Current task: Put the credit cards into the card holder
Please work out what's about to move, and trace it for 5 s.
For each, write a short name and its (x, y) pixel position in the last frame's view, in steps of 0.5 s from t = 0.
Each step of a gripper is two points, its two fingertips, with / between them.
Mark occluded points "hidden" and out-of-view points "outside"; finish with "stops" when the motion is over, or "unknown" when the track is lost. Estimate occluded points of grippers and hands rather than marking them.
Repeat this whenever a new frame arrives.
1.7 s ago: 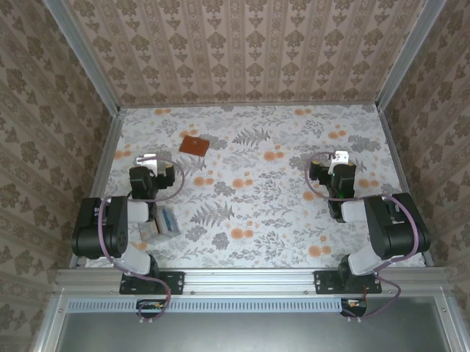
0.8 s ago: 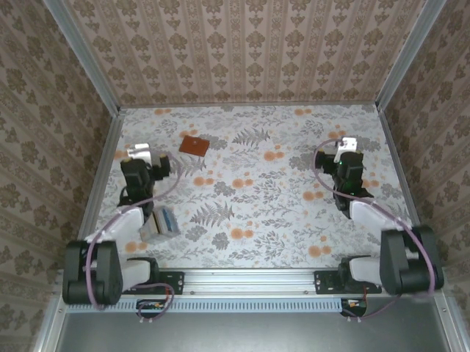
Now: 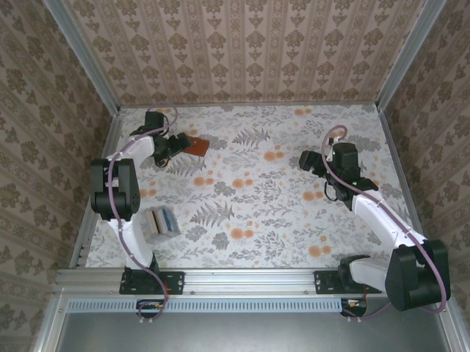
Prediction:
brown leather card holder: (194, 146) (201, 146) (209, 150) (210, 151) (210, 151) (217, 157) (227, 164) (236, 171) (234, 173) stops
robot's left gripper: (170, 158)/(187, 147) (186, 154)/(195, 148) (207, 168)/(207, 168) (195, 170)/(207, 165) (201, 158)/(212, 152) (212, 156)/(212, 156) (226, 179)/(229, 178) (221, 182)/(230, 179) (222, 176)/(228, 172) (217, 182)/(226, 177) (224, 180)/(230, 173)
robot's right gripper: (305, 156)/(327, 163) (304, 160)/(325, 166) (292, 162)/(312, 166) (262, 182)/(279, 182) (266, 172)/(283, 174) (268, 169)/(285, 172) (254, 178)/(269, 180) (243, 178)/(255, 179) (242, 181)/(242, 181) stops

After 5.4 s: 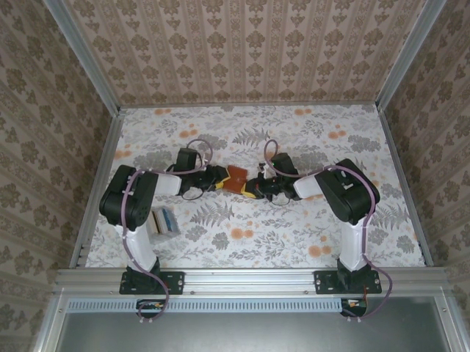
brown leather card holder: (235, 180) (238, 179) (240, 181) (242, 188) (244, 195) (244, 194) (246, 194) (248, 194) (250, 195) (253, 196) (255, 195)
robot's left gripper: (226, 181)/(230, 177) (231, 178)/(231, 178) (235, 180)/(235, 180) (232, 183)/(232, 183) (230, 193)/(240, 187) (233, 191)/(245, 185) (237, 188)/(241, 186) (235, 191)/(235, 191) (238, 195)/(239, 194) (237, 193)/(238, 192) (231, 196)/(239, 190)
robot's right gripper: (242, 192)/(242, 192) (245, 188)/(252, 192) (243, 183)/(252, 183) (260, 188)/(261, 188) (260, 188)/(261, 188) (253, 183)/(253, 183) (254, 184)/(255, 184) (282, 190)/(287, 191) (269, 184)/(281, 185) (257, 195)/(268, 195) (265, 198)/(276, 197)

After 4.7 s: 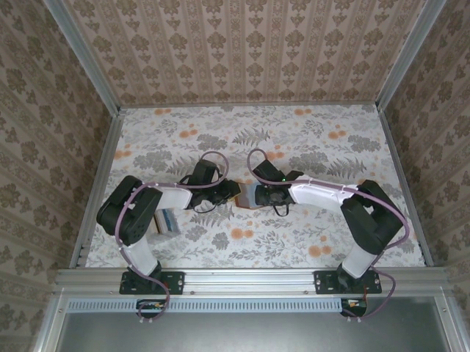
clear plastic box of cards: (159, 224) (159, 224) (159, 224) (159, 224) (159, 224) (167, 221) (182, 205) (211, 182) (231, 169) (241, 169) (242, 169)
blue credit card: (167, 219) (167, 219) (167, 219) (167, 219) (167, 219) (175, 216) (191, 198) (219, 179) (236, 167) hidden hidden
robot's left gripper: (236, 194)/(240, 191) (226, 196)/(237, 190) (184, 191)/(199, 182) (143, 228)/(159, 214) (137, 234)/(153, 210) (156, 233)/(169, 209) (172, 213)/(187, 192) (199, 174)/(217, 159) (222, 166)/(239, 151) (231, 174)/(245, 157) (206, 167)/(219, 149)
robot's right gripper: (261, 198)/(271, 198) (261, 196)/(274, 194) (244, 197)/(256, 194) (240, 199)/(260, 194) (240, 200)/(260, 194) (242, 199)/(262, 194) (243, 199)/(263, 194) (249, 199)/(270, 195) (252, 200)/(273, 197) (254, 179)/(273, 182) (241, 162)/(260, 166)

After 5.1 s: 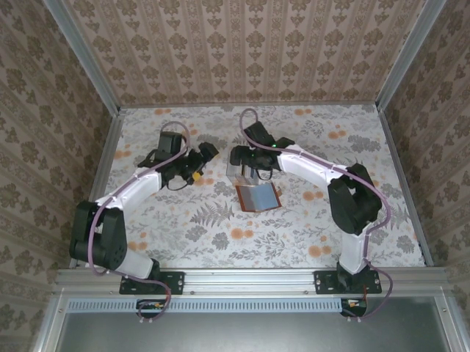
clear plastic box of cards: (242, 169) (244, 169) (249, 169) (255, 168) (259, 168) (261, 168) (269, 167) (277, 167) (281, 166) stops
robot's left gripper: (203, 172)/(217, 155) (198, 189)/(215, 173) (198, 189)/(215, 174) (201, 191)/(218, 177) (204, 189)/(222, 175) (206, 189)/(223, 176) (208, 189)/(226, 176) (209, 190)/(227, 176) (209, 190)/(227, 177) (210, 190)/(228, 177) (214, 191)/(232, 179)
robot's right gripper: (236, 159)/(256, 162) (239, 165)/(261, 163) (253, 159)/(270, 156) (256, 159)/(269, 155) (251, 163)/(270, 157) (257, 162)/(276, 156) (266, 156)/(283, 149) (271, 157)/(275, 155) (274, 151)/(274, 151) (266, 160)/(274, 160) (269, 156)/(280, 155)

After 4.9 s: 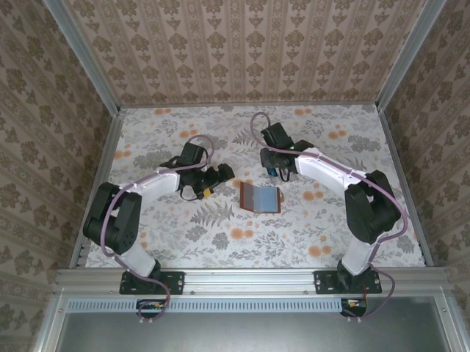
clear plastic box of cards: (282, 166) (283, 166) (286, 166) (289, 166) stops
blue credit card: (271, 167) (271, 167) (275, 167) (280, 167) (284, 166) (278, 177) (272, 188) (266, 194) (265, 194) (268, 196) (267, 200)
robot's left gripper: (213, 191)/(231, 178) (214, 192)/(233, 180) (214, 192)/(233, 180) (214, 192)/(233, 181) (215, 192)/(234, 180) (220, 197)/(238, 189) (235, 198)/(242, 197) (235, 199)/(236, 199) (233, 204)/(233, 204) (228, 206)/(237, 204) (231, 202)/(240, 198)
robot's right gripper: (267, 157)/(278, 156) (271, 160)/(286, 158) (278, 161)/(293, 158) (284, 158)/(297, 155) (288, 158)/(289, 158) (285, 153)/(286, 153) (280, 189)/(280, 189) (268, 193)/(269, 193) (266, 191)/(266, 191) (270, 190)/(271, 190) (270, 198)/(271, 198)

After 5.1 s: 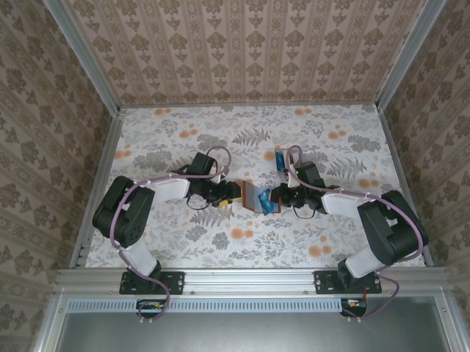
brown leather card holder: (261, 198) (259, 200) (256, 202) (253, 204) (251, 205) stops
blue credit card: (267, 201) (264, 202) (262, 202) (259, 203) (256, 204) (250, 203) (246, 202) (245, 202) (244, 203) (240, 205) (236, 207)
robot's left gripper: (231, 201)/(241, 197) (232, 199)/(237, 196) (233, 203)/(233, 203) (231, 207)/(231, 207) (228, 209)/(228, 209) stops
robot's right gripper: (270, 197)/(270, 197) (266, 197)/(266, 197) (264, 197)/(265, 197) (261, 200)/(261, 200) (258, 200)/(259, 201) (252, 199)/(253, 199) (249, 196)/(249, 196) (245, 198)/(246, 198) (249, 203)/(252, 203) (246, 206)/(246, 206) (245, 209)/(246, 209)

